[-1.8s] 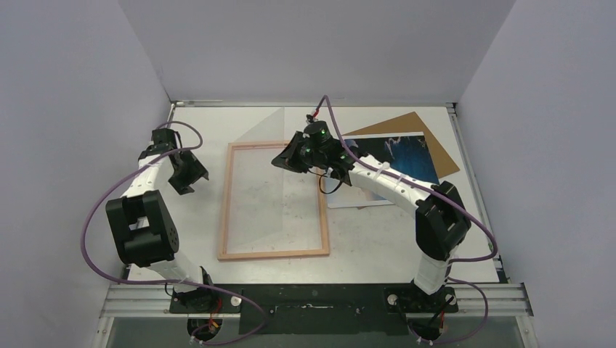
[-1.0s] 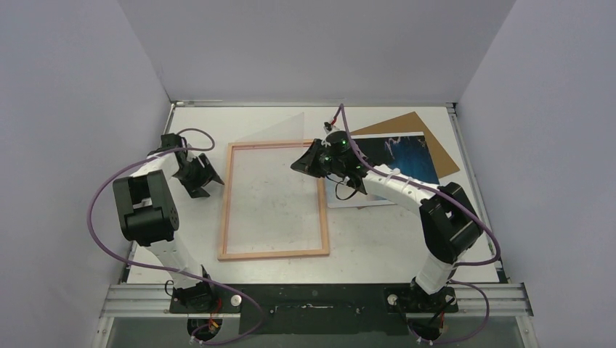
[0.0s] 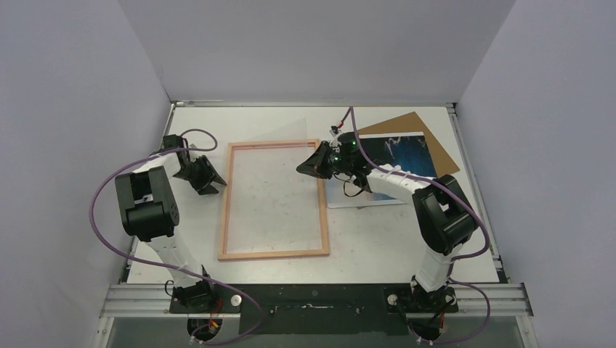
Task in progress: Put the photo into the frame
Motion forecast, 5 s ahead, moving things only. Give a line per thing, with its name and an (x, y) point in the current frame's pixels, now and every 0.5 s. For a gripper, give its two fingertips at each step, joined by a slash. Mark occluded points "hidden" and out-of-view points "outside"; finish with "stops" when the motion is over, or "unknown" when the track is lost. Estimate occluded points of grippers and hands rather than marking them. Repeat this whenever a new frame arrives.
robot's right gripper: (297, 169)/(298, 170) (301, 172)/(302, 172) (301, 172)/(303, 173) (298, 168)/(300, 170) (293, 173)/(296, 177) (289, 171)/(290, 172) (288, 171)/(289, 173) (288, 172)/(289, 173) (287, 169)/(287, 171) (288, 172)/(289, 175) (291, 181)/(296, 185)

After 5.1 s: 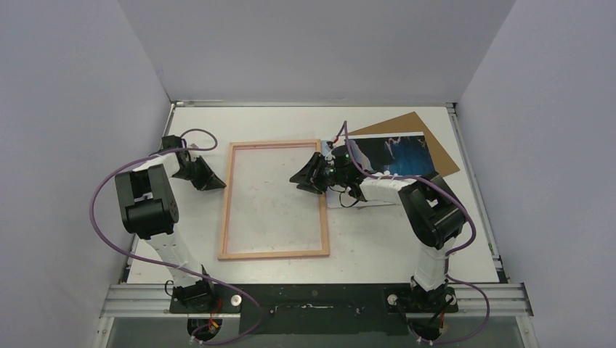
robot's right gripper: (290, 180)/(297, 186) (289, 178)/(294, 185) (287, 180)/(288, 182) (285, 180)/(286, 182) (284, 185)/(286, 188) (282, 184)/(286, 187) (286, 195)/(292, 199) (285, 195)/(294, 200) (284, 193)/(297, 199) (281, 193)/(294, 198) (280, 188)/(297, 197)

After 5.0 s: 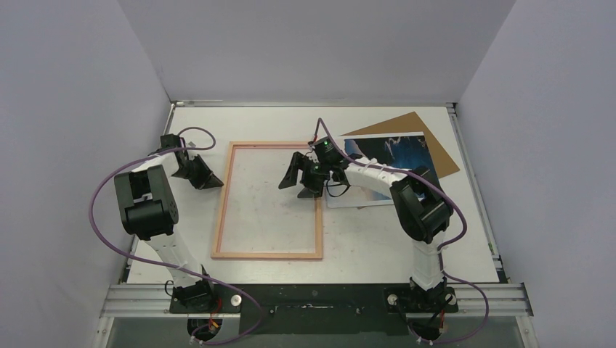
robot's left gripper: (222, 184)/(223, 183) (222, 184)/(223, 183) (222, 185)/(223, 183) (222, 185)/(223, 184) (218, 189)/(224, 184) (219, 191)/(225, 186) (217, 186)/(223, 180) (210, 168)/(221, 160) (230, 172)/(242, 163) (234, 171)/(246, 162) (233, 166)/(245, 157)
robot's right gripper: (280, 187)/(298, 196) (284, 192)/(306, 200) (290, 196)/(313, 203) (298, 195)/(318, 200) (304, 196)/(326, 197) (301, 205)/(318, 206) (299, 204)/(316, 204) (310, 196)/(330, 197) (303, 207)/(322, 208) (300, 201)/(318, 200) (327, 203)/(342, 187)

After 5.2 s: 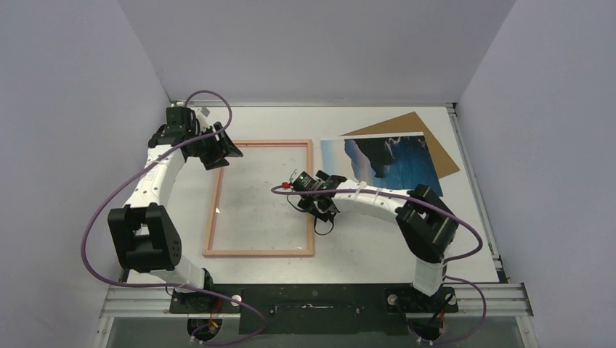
blue seascape photo: (378, 169) (381, 167) (385, 165) (386, 164) (387, 163) (386, 162) (379, 159) (375, 165) (368, 177) (362, 186) (358, 189)
robot's left gripper: (229, 162)/(242, 154) (226, 164)/(238, 156) (226, 163)/(238, 155) (230, 164)/(241, 155) (230, 164)/(242, 155) (230, 163)/(242, 155) (228, 155)/(240, 146) (274, 155)/(289, 154) (310, 155)/(330, 164) (322, 158)/(334, 163) (328, 158)/(329, 158)
robot's right gripper: (329, 209)/(341, 190) (329, 207)/(341, 190) (335, 199)/(343, 186) (336, 187)/(340, 181) (340, 184)/(345, 177) (340, 186)/(341, 185) (342, 148)/(344, 147) (336, 141)/(338, 142) (337, 138)/(339, 139) (331, 136)/(333, 137) (331, 135)/(333, 137)

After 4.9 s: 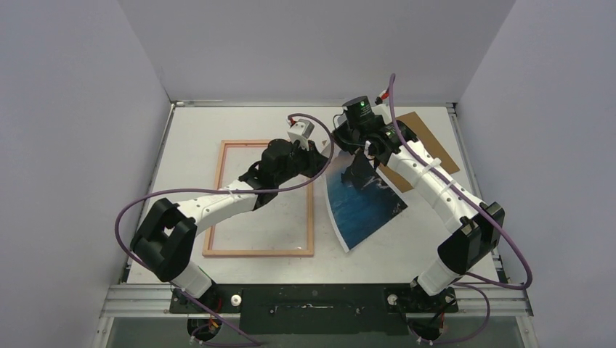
blue seascape photo: (359, 189) (354, 186) (343, 182) (331, 178) (323, 176) (321, 177) (311, 168) (306, 144) (264, 156) (242, 174) (261, 193)
robot's left gripper: (328, 158)/(330, 159) (325, 158)/(326, 158) (316, 148)/(317, 148) (303, 146)/(305, 145) (302, 145)/(303, 144) (299, 147)/(300, 146) (273, 146)/(296, 132) (212, 139)/(243, 132) (164, 176)/(200, 162) (173, 173)/(208, 160) (186, 187)/(214, 173)
robot's right gripper: (331, 136)/(333, 138) (330, 124)/(345, 143) (358, 131)/(379, 144) (302, 185)/(332, 179) (298, 194)/(322, 183) (316, 183)/(319, 181) (319, 177)/(322, 176) (308, 138)/(311, 138) (236, 141)/(238, 142) (264, 161)/(265, 162) (297, 184)/(298, 185)

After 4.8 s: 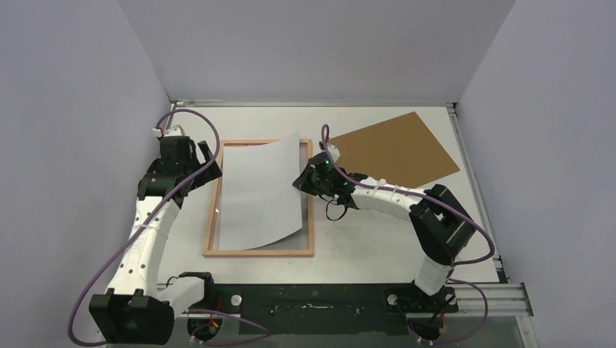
robot's left gripper: (185, 183)/(215, 170) (191, 196)/(215, 180) (190, 203)/(214, 187) (193, 205)/(216, 189) (192, 194)/(216, 178) (203, 185)/(224, 168) (262, 176)/(279, 163) (316, 168)/(334, 157) (323, 174)/(342, 164) (319, 176)/(339, 169) (319, 177)/(339, 169)
robot's right gripper: (294, 184)/(295, 184) (297, 183)/(299, 184) (291, 189)/(294, 191) (286, 184)/(300, 191) (317, 168)/(335, 175) (364, 161)/(386, 172) (418, 151)/(437, 164) (432, 143)/(453, 152) (435, 146)/(456, 155) (431, 149)/(450, 158) (423, 155)/(440, 167)

